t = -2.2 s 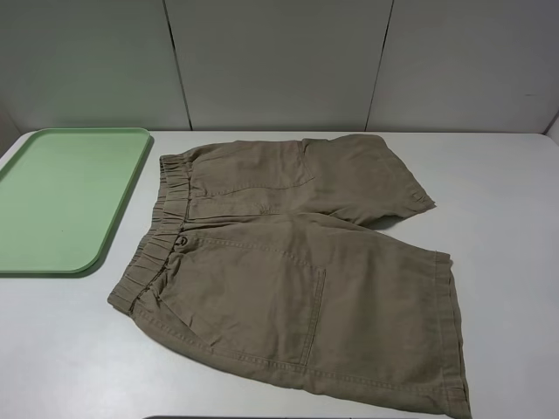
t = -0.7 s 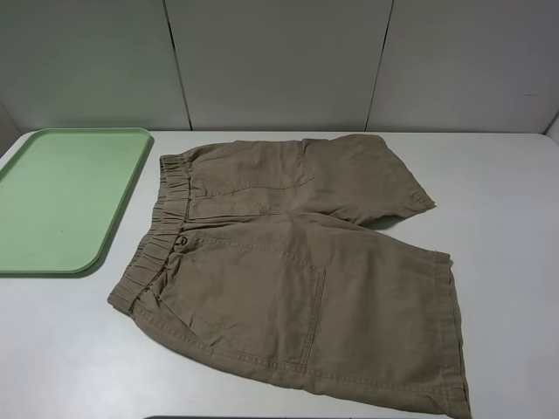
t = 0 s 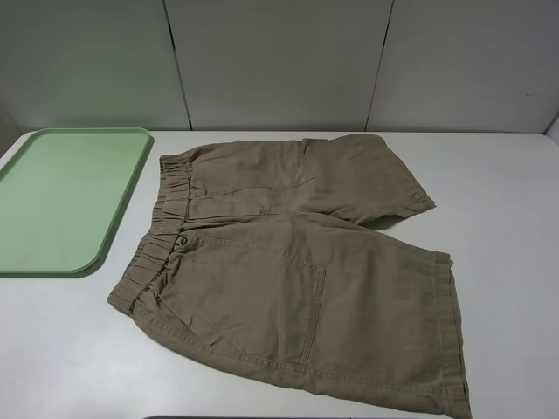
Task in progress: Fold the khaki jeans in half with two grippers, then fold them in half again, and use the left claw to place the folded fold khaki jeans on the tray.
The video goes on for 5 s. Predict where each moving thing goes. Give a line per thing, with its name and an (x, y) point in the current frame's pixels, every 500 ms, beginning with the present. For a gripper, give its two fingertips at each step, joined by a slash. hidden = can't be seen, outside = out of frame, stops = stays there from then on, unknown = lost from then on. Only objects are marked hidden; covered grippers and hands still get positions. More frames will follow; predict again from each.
khaki shorts: (301, 266) (301, 266) (301, 266) (301, 266) (301, 266) (301, 266) (301, 266) (302, 267) (302, 268) (300, 268) (292, 257)
left gripper: outside (36, 275)/(3, 209) (73, 352)/(91, 271) (109, 365)/(136, 287) (136, 366)/(164, 294) (132, 366)/(166, 296) (137, 361)/(168, 292) (152, 340)/(169, 297) (161, 324)/(168, 306) (158, 315)/(162, 305) (136, 302)/(141, 292)
right gripper: outside (445, 277)/(476, 199) (449, 399)/(450, 322) (453, 417)/(445, 355) (452, 417)/(441, 367) (437, 417)/(424, 367) (415, 417)/(408, 370) (400, 416)/(397, 381) (392, 405)/(391, 388) (386, 388)/(387, 378) (375, 329)/(377, 319)

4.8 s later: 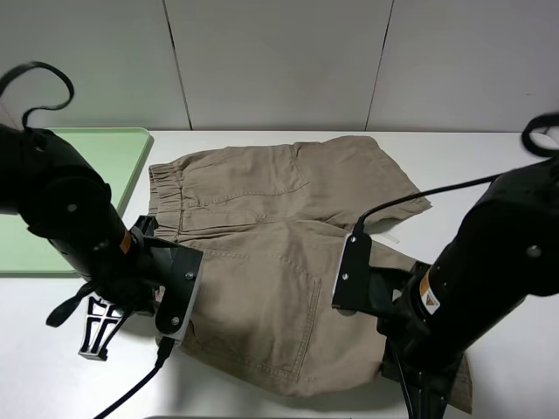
khaki shorts: (297, 266) (289, 235) (284, 206) (277, 195) (271, 192) (271, 198) stops
left gripper: (152, 311)/(156, 301) (111, 287)/(116, 277) (96, 256)/(101, 246) (123, 214)/(127, 206) (139, 197)/(143, 190) (149, 190)/(155, 179) (154, 186)/(166, 172) (149, 193)/(151, 171) (121, 167)/(100, 156) (111, 151)/(82, 143) (72, 153)/(30, 148)
right gripper: (383, 375)/(383, 365) (381, 253)/(383, 244) (386, 158)/(389, 151) (368, 120)/(369, 112) (354, 126)/(355, 118) (352, 147)/(348, 134) (355, 157)/(343, 141) (348, 169)/(370, 142) (342, 166)/(397, 148) (353, 173)/(410, 168) (351, 195)/(404, 190)

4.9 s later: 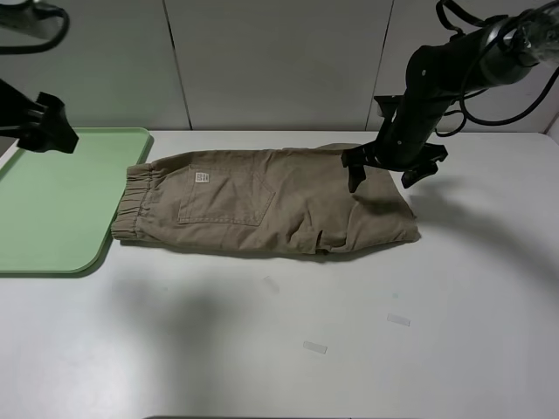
khaki shorts: (272, 202) (272, 202) (272, 202) (272, 202) (272, 202) (270, 199) (323, 196) (377, 193) (430, 190) (398, 199) (372, 206)
right gripper: (352, 192)/(405, 188) (348, 203)/(400, 196) (348, 203)/(400, 196) (349, 203)/(400, 196) (350, 203)/(399, 196) (366, 195)/(373, 193) (415, 170)/(422, 168) (463, 146)/(470, 144) (512, 122)/(519, 120) (427, 155)/(434, 152) (352, 184)/(371, 177)

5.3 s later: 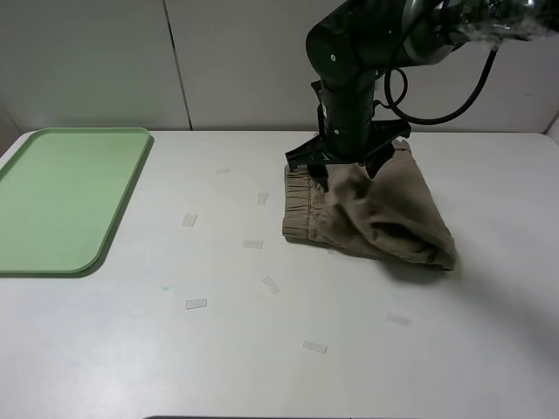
right gripper: (326, 191)/(371, 178) (301, 163)/(367, 148) (309, 148)/(379, 127) (423, 214)/(497, 202) outside outside outside outside outside outside outside

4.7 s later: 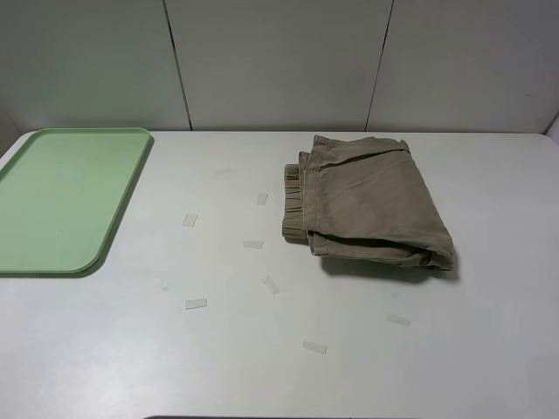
khaki shorts: (369, 203) (369, 203) (369, 203) (369, 203) (369, 203) (369, 203) (369, 203) (369, 203) (369, 203) (357, 209) (340, 214)
left gripper: outside outside (93, 99)/(11, 99) (205, 148)/(134, 146) (302, 183)/(241, 180) (310, 194)/(247, 193) (319, 202)/(256, 204) (332, 204)/(272, 209) (335, 209)/(275, 214) (317, 216)/(266, 217) (297, 209)/(264, 209)

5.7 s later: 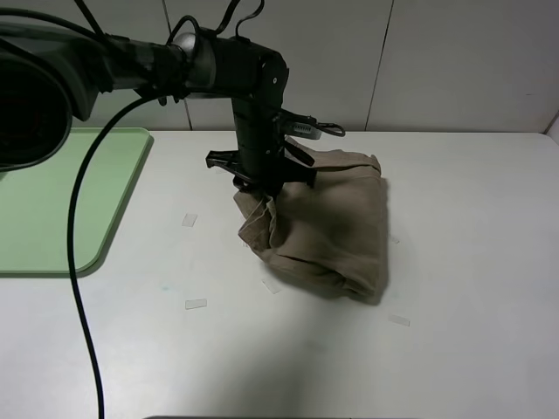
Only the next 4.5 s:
khaki shorts: (316, 220) (265, 204) (202, 164) (127, 182) (85, 185) (75, 177) (55, 181) (54, 184) stops
left gripper: (271, 198)/(262, 196) (229, 165)/(219, 163) (170, 122)/(161, 120) (88, 143)/(78, 140) (37, 163)/(26, 159) (28, 166)/(19, 162) (5, 168)/(0, 166) (16, 170)/(0, 168) (26, 171)/(0, 171) (27, 169)/(0, 169)

